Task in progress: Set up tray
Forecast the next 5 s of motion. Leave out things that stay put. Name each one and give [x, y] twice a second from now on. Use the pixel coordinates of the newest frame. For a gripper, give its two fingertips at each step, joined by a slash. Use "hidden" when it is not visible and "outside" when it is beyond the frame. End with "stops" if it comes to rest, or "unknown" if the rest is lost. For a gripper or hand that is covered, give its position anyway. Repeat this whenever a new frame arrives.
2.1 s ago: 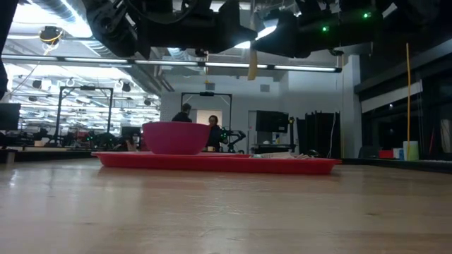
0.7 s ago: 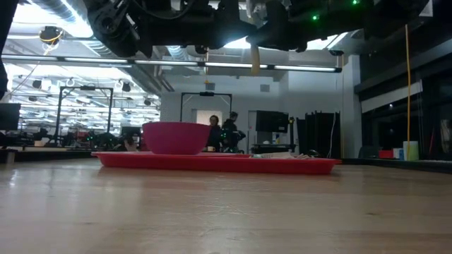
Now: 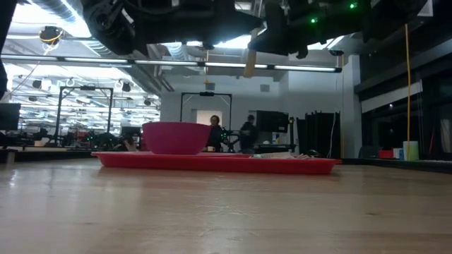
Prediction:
knife with wooden handle: [254, 39] [255, 42] [268, 50] [283, 69] [290, 93] [287, 115] [285, 131] [285, 147] stops
robot's left gripper: [259, 23]/[260, 23] [247, 33]/[247, 33] [203, 39]/[203, 39] [182, 43]/[182, 42] [182, 42]/[182, 42] [182, 43]/[182, 43] [182, 43]/[182, 43] [181, 45]/[181, 45] stops
robot's right gripper: [248, 45]/[250, 46] [248, 48]/[250, 49] [264, 54]/[265, 55] [283, 80]/[285, 83] [286, 96]/[289, 99] [283, 122]/[286, 125] [278, 137]/[281, 140] [279, 154]/[282, 157] [280, 159]/[283, 161] stops

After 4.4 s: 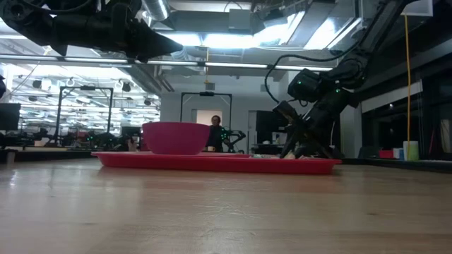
robot's left gripper: [181, 47]/[181, 47] [181, 47]/[181, 47] [181, 51]/[181, 51] stops
robot's right gripper: [280, 158]/[285, 163] [279, 158]/[284, 162] [279, 158]/[283, 162] [283, 158]/[288, 162] [282, 157]/[287, 161] [282, 157]/[287, 162] [280, 156]/[289, 163] [280, 156]/[288, 163] [282, 150]/[290, 156] [285, 128]/[292, 135] [314, 104]/[319, 107]

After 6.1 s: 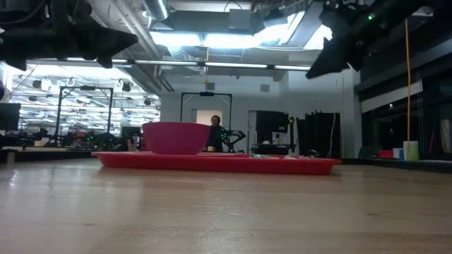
robot's left gripper: [138, 38]/[138, 38] [128, 47]/[128, 47] [128, 58]/[128, 58] stops
robot's right gripper: [308, 78]/[308, 78] [289, 45]/[289, 45] [295, 12]/[295, 12] [324, 27]/[324, 28] [345, 28]/[344, 28] [362, 44]/[361, 45] [364, 30]/[363, 31] [395, 22]/[394, 23] [434, 16]/[432, 17] stops

